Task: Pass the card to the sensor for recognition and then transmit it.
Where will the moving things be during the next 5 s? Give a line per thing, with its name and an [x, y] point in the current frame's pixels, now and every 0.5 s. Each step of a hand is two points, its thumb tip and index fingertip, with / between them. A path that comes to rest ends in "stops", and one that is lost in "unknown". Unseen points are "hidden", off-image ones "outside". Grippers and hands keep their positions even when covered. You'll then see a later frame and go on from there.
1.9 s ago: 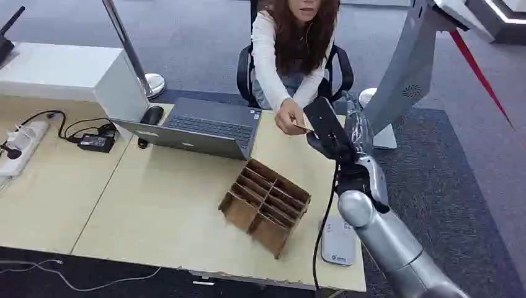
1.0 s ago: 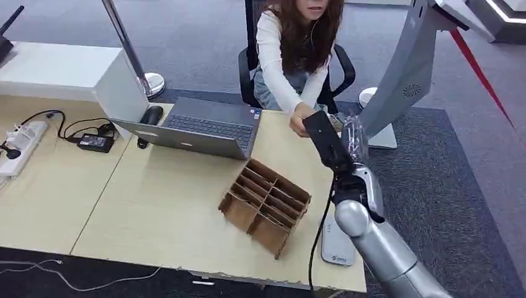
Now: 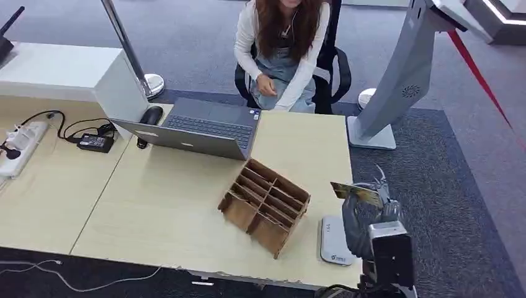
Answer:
gold card: [357, 194] [373, 206] [373, 222] [371, 225] [368, 228] [364, 188] [357, 118] [340, 79] [326, 99] [310, 120] [277, 108]
robot hand: [351, 196]/[357, 186] [368, 208]/[373, 199] [370, 226]/[378, 217] [367, 229]/[375, 220] [364, 231]/[372, 222] [359, 190]/[367, 180] [353, 120]/[361, 107] [335, 83]/[345, 67] [320, 104]/[331, 87] [308, 129]/[322, 100] [290, 170]/[323, 115]
human hand on the left: [274, 88]/[273, 95] [267, 86]/[264, 93] [268, 87]/[265, 93] [271, 88]/[268, 95] [274, 89]/[272, 97] [285, 86]/[282, 96] [301, 80]/[295, 95] [312, 82]/[318, 77] [314, 97]/[317, 96] [306, 110]/[301, 117] [272, 102]/[268, 108]
human hand on the right: outside [247, 108]/[248, 114] [247, 108]/[248, 114] outside outside outside outside outside outside outside [275, 107]/[270, 110]

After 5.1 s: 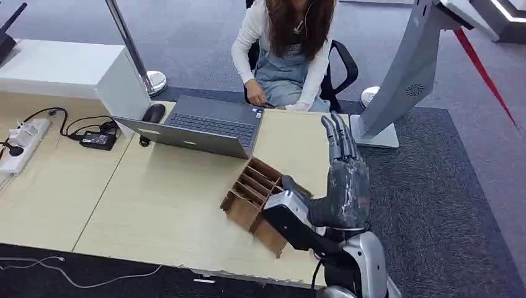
gold card: [270, 106] [257, 102] hidden hidden hidden hidden hidden hidden hidden hidden hidden
robot hand: [286, 178]/[324, 118] [296, 212]/[334, 157] [298, 216]/[334, 164] [293, 209]/[318, 170] [288, 202]/[301, 176] [282, 197]/[287, 180] [277, 199]/[285, 176] [273, 202]/[283, 174] [276, 205]/[287, 177] [279, 207]/[290, 179] [282, 206]/[291, 182]
human hand on the left: [265, 100]/[261, 106] [256, 96]/[252, 102] [243, 87]/[239, 92] [241, 84]/[236, 90] [238, 81]/[233, 87] [237, 79]/[232, 86] [241, 82]/[236, 88] [245, 85]/[241, 90] [248, 88]/[244, 94] [251, 92]/[246, 98] [253, 94]/[248, 100]
human hand on the right: [275, 107]/[270, 110] [257, 99]/[251, 104] [244, 92]/[243, 100] outside outside outside outside [228, 95]/[230, 101] outside outside outside

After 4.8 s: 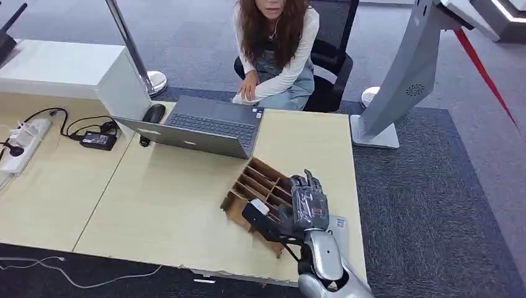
beige card: [287, 196] [287, 196] [287, 196] [287, 193] [290, 181] [298, 139] [307, 122] [315, 105] [324, 88] [320, 90] [316, 92]
robot hand: [281, 208]/[293, 180] [284, 204]/[289, 183] [286, 199]/[287, 186] [284, 194]/[287, 183] [286, 181]/[288, 171] [297, 142]/[298, 132] [307, 127]/[308, 116] [318, 111]/[317, 99] [328, 95]/[326, 83] [323, 98]/[321, 86] [318, 100]/[316, 90]
human hand on the left: [253, 94]/[248, 100] [253, 94]/[248, 100] [253, 94]/[248, 100] [253, 94]/[248, 100] [253, 94]/[248, 101] [251, 94]/[247, 101] [261, 87]/[258, 95] [271, 80]/[269, 88] [281, 72]/[280, 82] [291, 78]/[288, 89] [300, 83]/[295, 96]

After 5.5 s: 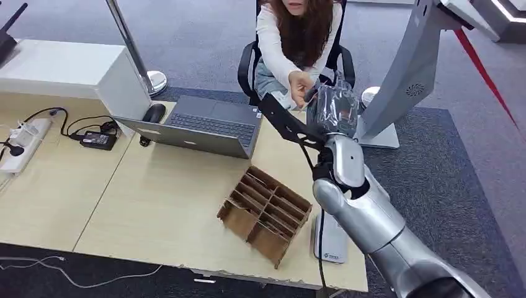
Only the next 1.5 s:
beige card: [311, 95] [287, 96] [262, 96] [242, 97]
robot hand: [312, 102]/[311, 93] [311, 119]/[314, 92] [309, 136]/[317, 90] [307, 149]/[320, 89]
human hand on the left: [310, 89]/[302, 104] [283, 89]/[279, 101] [257, 90]/[255, 98] [236, 91]/[236, 96]

